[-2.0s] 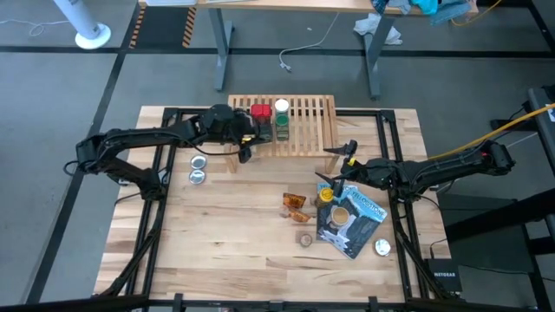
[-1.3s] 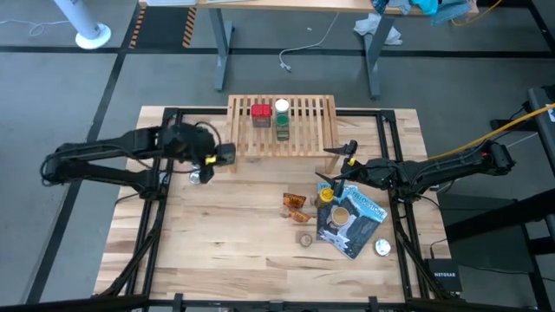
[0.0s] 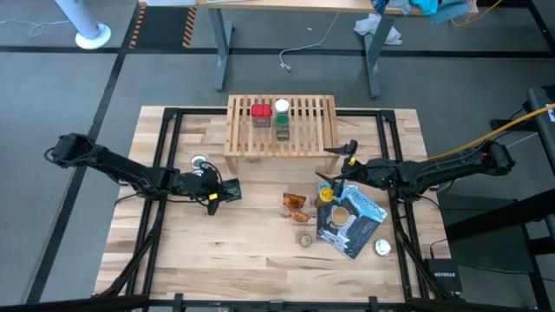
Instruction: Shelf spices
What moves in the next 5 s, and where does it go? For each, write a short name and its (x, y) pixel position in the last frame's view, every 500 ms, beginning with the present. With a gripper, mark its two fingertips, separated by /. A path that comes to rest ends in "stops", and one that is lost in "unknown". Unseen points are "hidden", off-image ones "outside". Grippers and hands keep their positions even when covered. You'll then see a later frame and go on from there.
black spice tin: (232, 190) (237, 192) (243, 194) (246, 195) stops
robot's left gripper: (232, 192)/(234, 196) (239, 194)/(240, 199) (243, 195)/(244, 201) (247, 195)/(248, 203) (251, 194)/(252, 203) (258, 189)/(259, 199) (273, 173)/(275, 184) (275, 156)/(278, 168) (239, 128)/(245, 138) (235, 120)/(239, 129) (234, 115)/(238, 124)

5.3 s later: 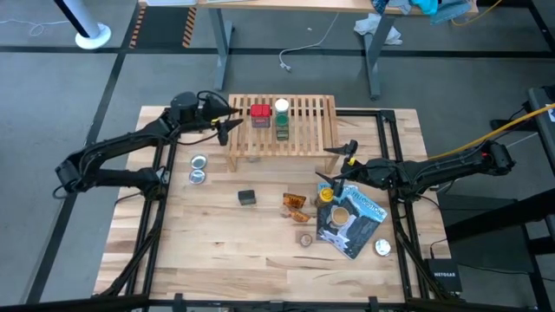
red-lidded spice tin: (261, 115) (261, 115) (261, 115) (261, 115) (261, 116) (261, 117) (259, 120) (250, 133) (241, 146) (233, 159) (231, 173)
robot's left gripper: (239, 111)/(243, 120) (243, 111)/(246, 120) (243, 106)/(248, 119) (251, 108)/(256, 121) (256, 109)/(260, 123) (260, 111)/(263, 125) (262, 114)/(263, 123) (257, 110)/(259, 119) (237, 130)/(240, 139) (230, 156)/(234, 165) (229, 170)/(233, 178)

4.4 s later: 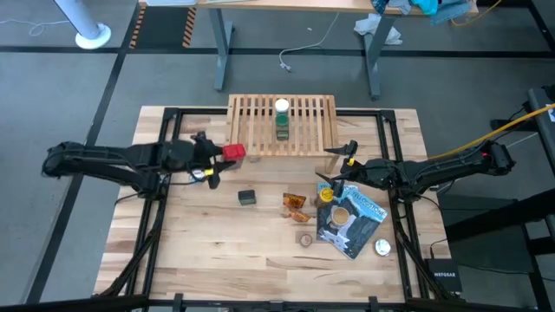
red-lidded spice tin: (233, 156) (231, 170) (231, 178) (232, 181) (232, 184) stops
robot's left gripper: (231, 151)/(235, 161) (229, 168)/(233, 176) (226, 176)/(230, 184) (227, 182)/(231, 189) (231, 184)/(235, 191) (230, 182)/(236, 193) (232, 180)/(238, 191) (234, 177)/(240, 189) (232, 165)/(240, 178) (246, 139)/(253, 153) (260, 126)/(264, 140)

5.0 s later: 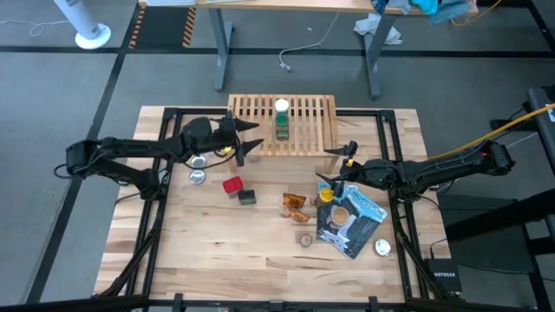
green-lidded spice jar: (282, 127) (282, 127) (282, 127) (282, 127) (282, 127) (282, 127) (283, 128) (284, 133) (276, 147) (259, 160) (239, 170)
robot's left gripper: (260, 126)/(264, 140) (272, 121)/(275, 135) (272, 117)/(276, 137) (273, 119)/(277, 138) (283, 120)/(287, 139) (284, 120)/(290, 140) (285, 123)/(289, 137) (288, 130)/(290, 140) (281, 138)/(284, 148) (259, 156)/(265, 166) (233, 164)/(241, 173)

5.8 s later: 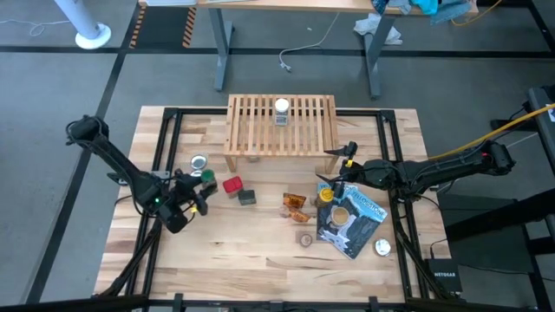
robot's left gripper: (211, 178)/(217, 185) (212, 182)/(217, 189) (213, 183)/(218, 191) (212, 182)/(219, 192) (212, 179)/(222, 193) (214, 178)/(224, 193) (207, 165)/(218, 183) (195, 150)/(208, 170) (193, 147)/(205, 168) stops
robot's right gripper: (317, 174)/(324, 152) (317, 174)/(324, 152) (317, 174)/(324, 152) (317, 174)/(324, 152) (317, 174)/(324, 152) (317, 174)/(324, 152) (317, 174)/(324, 152) (317, 174)/(324, 152) (314, 171)/(322, 148) (325, 132)/(342, 116) (325, 125)/(338, 111)

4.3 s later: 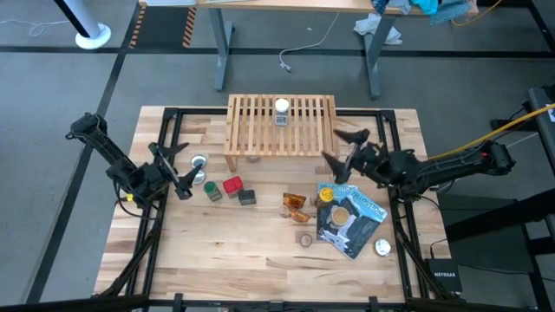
white-lidded spice jar: (282, 112) (282, 112) (282, 112) (282, 112) (282, 112) (282, 112) (282, 112) (281, 112) (285, 113) (310, 121) (332, 144)
robot's right gripper: (321, 150)/(333, 130) (324, 126)/(340, 112) (307, 124)/(317, 107) (287, 114)/(297, 99) (286, 112)/(295, 98) (278, 118)/(285, 102) (272, 124)/(279, 109) (273, 120)/(277, 111) (272, 117)/(275, 107) (304, 129)/(307, 118) (343, 148)/(347, 137)

